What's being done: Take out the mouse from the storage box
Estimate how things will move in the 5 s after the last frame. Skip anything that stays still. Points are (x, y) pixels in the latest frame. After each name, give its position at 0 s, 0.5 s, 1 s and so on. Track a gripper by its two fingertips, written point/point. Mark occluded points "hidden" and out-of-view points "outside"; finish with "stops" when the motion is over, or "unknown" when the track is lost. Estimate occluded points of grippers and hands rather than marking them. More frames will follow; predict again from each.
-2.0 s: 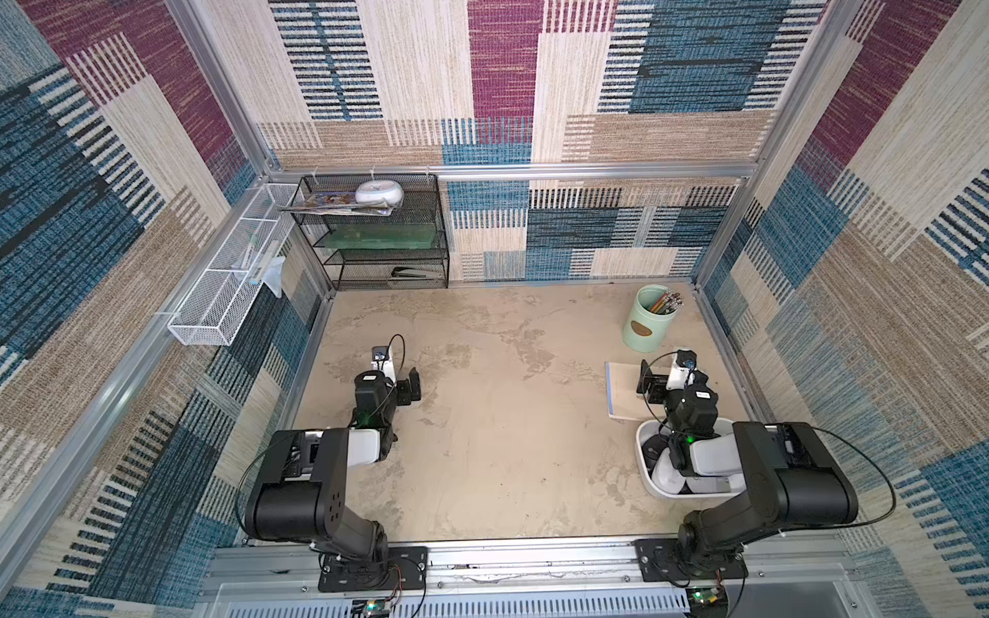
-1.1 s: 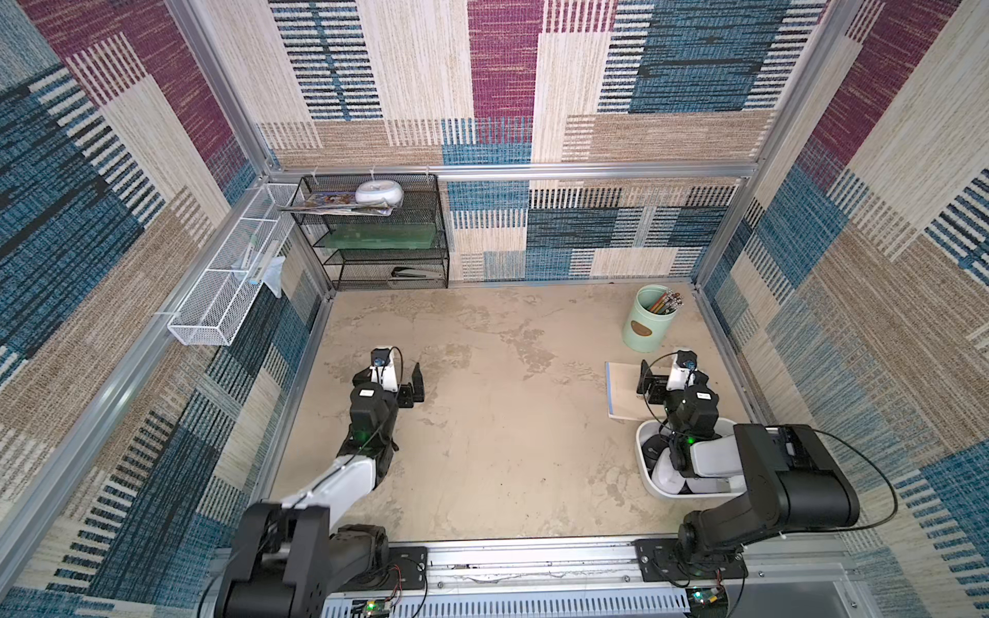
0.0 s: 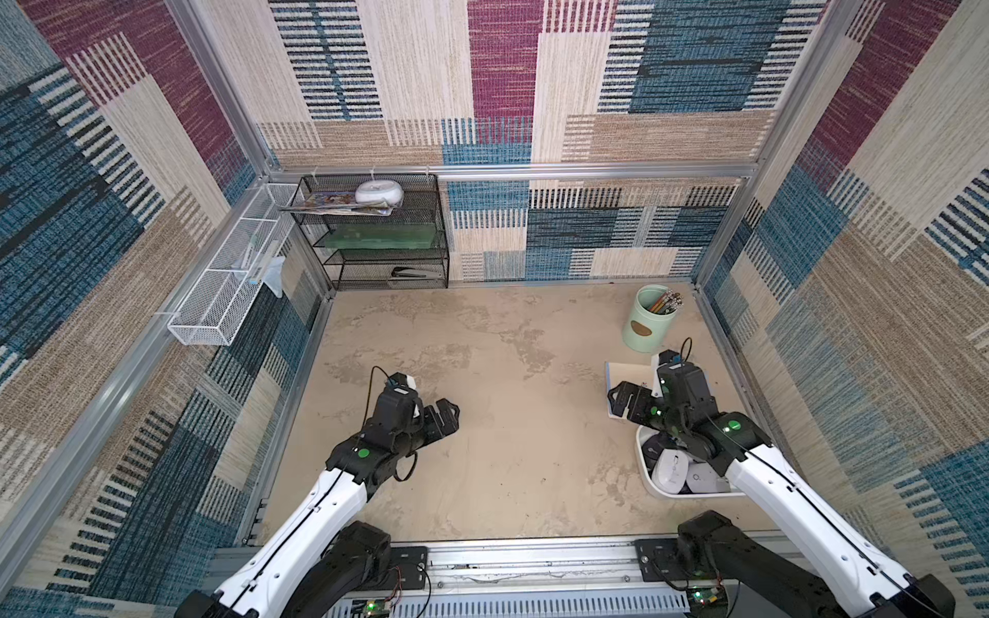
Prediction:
white storage box: (694, 457) (697, 457) (653, 459) (609, 460) (607, 460) (605, 459) (589, 455) (557, 447) (556, 447) (555, 447) (542, 439)
flat white mouse: hidden hidden hidden hidden (604, 453) (602, 452) (587, 447) (557, 437) (556, 436) (555, 436) (544, 428)
rounded white mouse: (669, 471) (671, 471) (626, 474) (581, 477) (579, 476) (576, 475) (558, 469) (526, 459) (525, 459) (524, 459) (513, 451)
grey mouse: (708, 477) (708, 477) (664, 477) (620, 477) (620, 477) (616, 477) (598, 475) (564, 468) (564, 468) (563, 468) (550, 459)
black oval mouse: (660, 445) hidden hidden hidden (572, 451) (569, 450) (553, 445) (525, 436) (524, 436) (524, 436) (514, 428)
black rounded mouse: (660, 462) hidden hidden (572, 467) (572, 467) (568, 466) (551, 461) (520, 453) (519, 453) (519, 453) hidden
robot's left gripper: (423, 426)/(457, 409) (431, 427)/(467, 414) (425, 430)/(462, 417) (423, 438)/(460, 426) (487, 439)/(526, 444) (521, 441)/(561, 453) (494, 433)/(531, 438) (448, 427)/(485, 425) (461, 444)/(496, 442) (473, 452)/(507, 453) (477, 447)/(512, 446)
robot's right gripper: (609, 394)/(646, 407) (599, 436)/(640, 447) (569, 449)/(608, 456) (511, 445)/(548, 446) (567, 409)/(610, 416) (588, 410)/(632, 418) (587, 412)/(631, 419) (579, 420)/(621, 426) (582, 439)/(621, 450) (578, 449)/(614, 461) (556, 447)/(585, 455)

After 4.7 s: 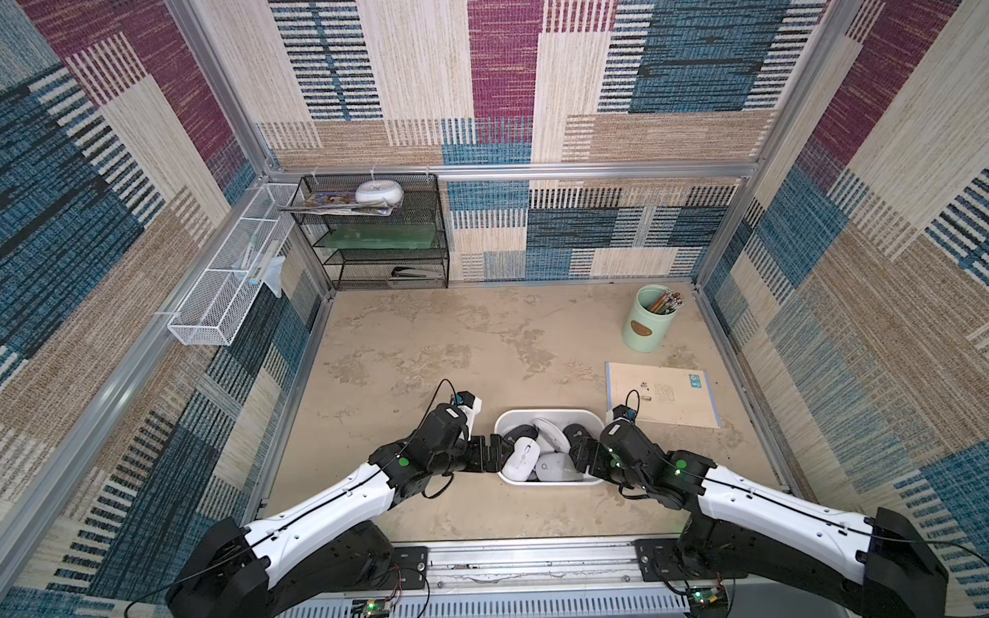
white storage box: (550, 447) (537, 434) (525, 416) (521, 395) stops
flat white mouse: (552, 436) (539, 424) (527, 407) (524, 386) (524, 382) (524, 382) (524, 382) (524, 382) (524, 383) hidden hidden
rounded white mouse: (521, 459) (507, 446) (495, 428) (492, 404) stops
grey mouse: (558, 467) (544, 454) (532, 436) (527, 414) (525, 409) (525, 409) (525, 409) (524, 410) (521, 411) hidden (521, 411)
black mouse: (579, 442) (567, 431) (555, 415) (551, 397) stops
black oval mouse: (521, 436) (509, 423) (499, 406) (497, 386) stops
robot's left gripper: (479, 449)/(513, 449) (478, 448)/(512, 445) (479, 421)/(512, 412) (475, 393)/(506, 381) (444, 406)/(478, 396) (426, 418)/(463, 411) (427, 418)/(463, 411) (426, 418)/(463, 411) (421, 415)/(458, 407) (385, 421)/(425, 407) (375, 427)/(415, 410)
robot's right gripper: (570, 453)/(602, 463) (552, 446)/(581, 454) (542, 418)/(573, 425) (531, 395)/(565, 402) (535, 384)/(572, 382) (515, 382)/(544, 372) (516, 387)/(536, 379) (521, 384)/(532, 378) (515, 389)/(528, 381) (491, 444)/(503, 433) (499, 455)/(509, 444)

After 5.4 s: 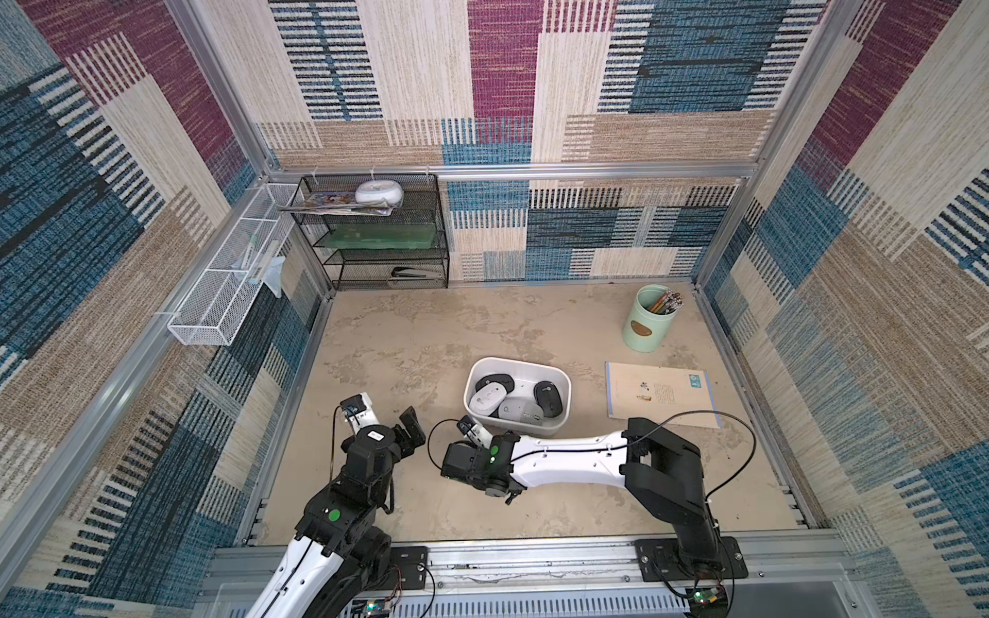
rounded white mouse: (487, 399) (487, 399) (487, 399) hidden hidden hidden hidden hidden hidden hidden (431, 412)
robot's left gripper: (372, 427)/(412, 409) (376, 427)/(416, 410) (438, 403)/(476, 399) (478, 386)/(515, 397) (475, 390)/(506, 402) (475, 389)/(506, 403) (477, 395)/(500, 404) (480, 398)/(505, 407) (479, 391)/(503, 398) (430, 389)/(456, 387) (415, 412)/(440, 405)
robot's right gripper: (494, 462)/(514, 442) (481, 467)/(509, 442) (513, 411)/(546, 401) (536, 389)/(567, 388) (535, 392)/(565, 392) (533, 392)/(562, 392) (533, 394)/(563, 394) (533, 393)/(563, 393) (534, 392)/(564, 392) (531, 394)/(561, 392) (524, 403)/(553, 396)

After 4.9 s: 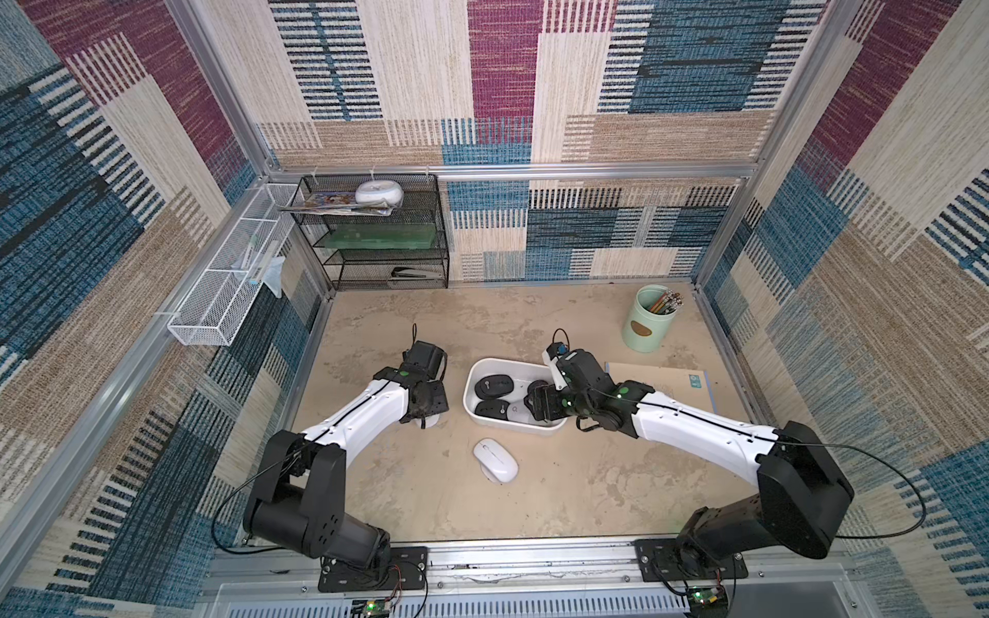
black mouse: (542, 396) (542, 396) (542, 396) hidden hidden (538, 394) (538, 394) (538, 393) (550, 387) (571, 377) (587, 372)
robot's right gripper: (525, 401)/(554, 394) (523, 414)/(551, 403) (521, 413)/(547, 402) (519, 418)/(544, 404) (520, 415)/(544, 401) (524, 396)/(549, 383) (529, 396)/(551, 383) (531, 395)/(542, 389) (526, 383)/(537, 378) (556, 359)/(568, 358) (575, 367)/(587, 368)

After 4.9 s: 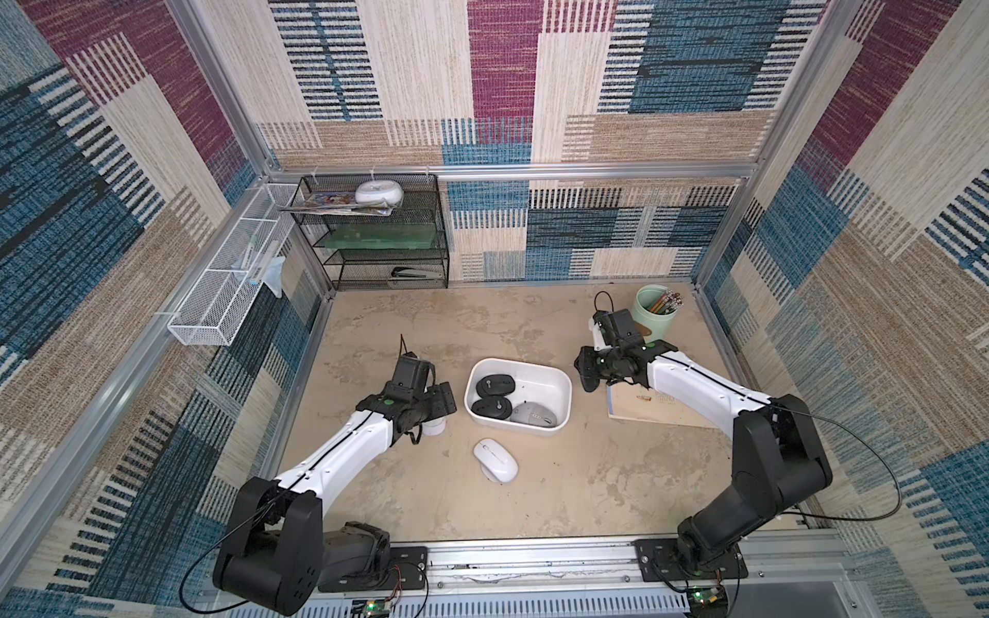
black mouse: (587, 369) (586, 383) (584, 388) (591, 391) stops
robot's left gripper: (419, 409)/(452, 398) (420, 407)/(453, 396) (421, 406)/(454, 395) (431, 398)/(465, 389) (500, 390)/(534, 396) (518, 414)/(550, 420) (523, 416)/(548, 419) (526, 400)/(555, 403) (521, 385)/(548, 406) (537, 382)/(550, 409) (539, 388)/(547, 417)
robot's right gripper: (576, 364)/(587, 365) (573, 376)/(584, 378) (571, 380)/(586, 383) (578, 373)/(604, 378) (573, 377)/(601, 379) (571, 384)/(599, 386) (570, 389)/(599, 390) stops

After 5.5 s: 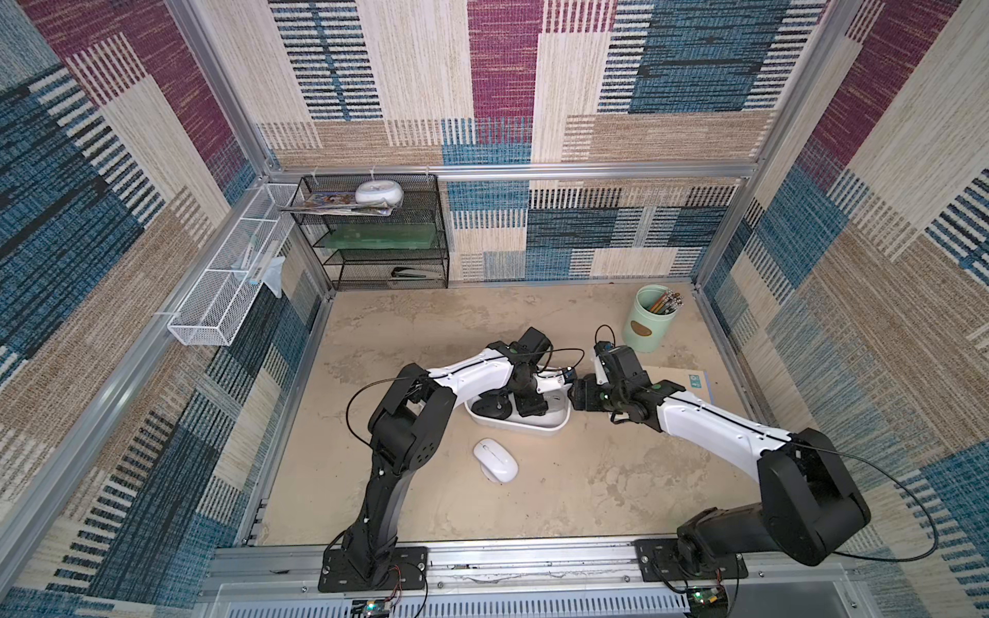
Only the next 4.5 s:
grey mouse: (532, 409) hidden hidden hidden hidden (437, 465) stops
robot's left gripper: (538, 391)/(543, 414) (533, 371)/(543, 395) (517, 373)/(538, 392) (449, 416)/(477, 427) (422, 451)/(452, 453) (420, 458)/(450, 458) (416, 446)/(456, 445) (404, 426)/(444, 424) stops
robot's right gripper: (569, 393)/(597, 393) (569, 393)/(597, 394) (570, 396)/(598, 396) (566, 392)/(594, 392) (567, 390)/(596, 390) (569, 390)/(598, 389) (556, 380)/(586, 375) (507, 395)/(528, 374) (490, 398)/(505, 374) (484, 397)/(497, 374)

